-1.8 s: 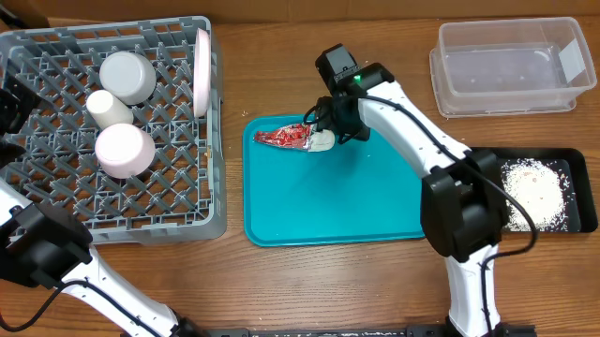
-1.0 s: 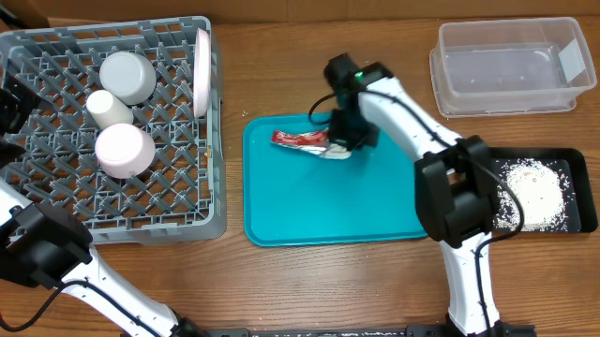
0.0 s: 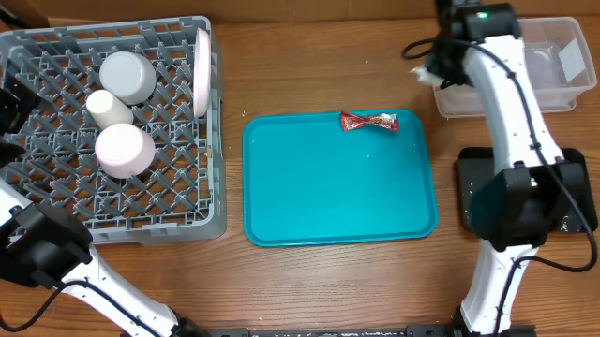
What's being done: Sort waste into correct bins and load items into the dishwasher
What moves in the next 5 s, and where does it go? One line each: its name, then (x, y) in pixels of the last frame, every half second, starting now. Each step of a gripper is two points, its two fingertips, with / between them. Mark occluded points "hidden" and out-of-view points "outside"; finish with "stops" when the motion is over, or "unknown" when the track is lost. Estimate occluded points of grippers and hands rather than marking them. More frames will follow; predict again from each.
crumpled white napkin: (429, 76) (477, 74) hidden hidden (501, 73) stops
red wrapper: (368, 122) (368, 122) (368, 122) (368, 122) (368, 122) (368, 122) (389, 107) (439, 69) (479, 41) (478, 52) (476, 64)
robot's right gripper: (458, 72)/(458, 72) (499, 27)/(535, 55) (445, 75)/(466, 93) (381, 95)/(405, 113) (365, 108)/(382, 133) (364, 112)/(376, 136) (372, 122)/(373, 124) (389, 90)/(389, 90) (515, 38)/(515, 38) (500, 28)/(522, 68) (560, 55)/(589, 105)

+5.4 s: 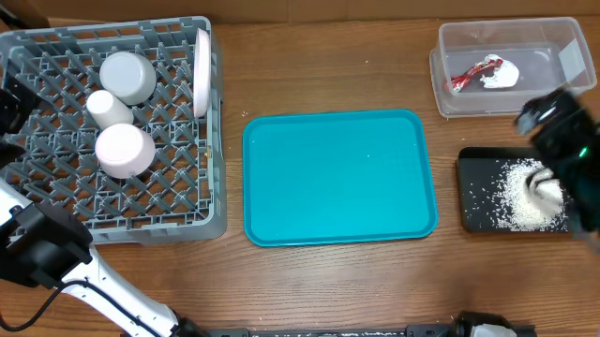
robot's right gripper: (524, 110)/(565, 157) (452, 181)/(493, 206) (443, 180)/(485, 194) (452, 173)/(496, 188) (449, 192)/(494, 210) (458, 196)/(504, 215) (436, 182)/(480, 187) (433, 188)/(476, 189) (446, 187)/(493, 188) (454, 186)/(504, 190) (455, 186)/(504, 190)

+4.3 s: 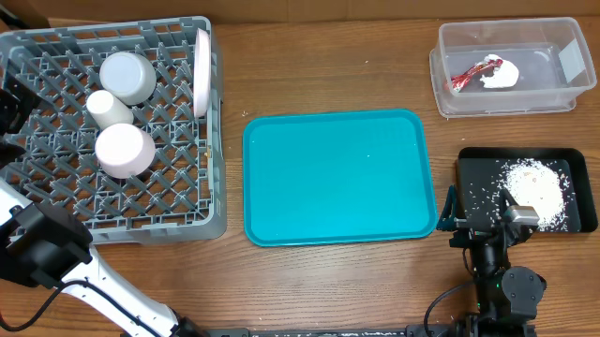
robot's left gripper: (29, 151)/(53, 108) (29, 151)/(53, 108) (29, 151)/(53, 108) (29, 151)/(53, 108) (51, 158)/(76, 116) (141, 165)/(191, 145) (169, 164)/(223, 162) (178, 202)/(226, 200) (159, 202)/(207, 195) stops

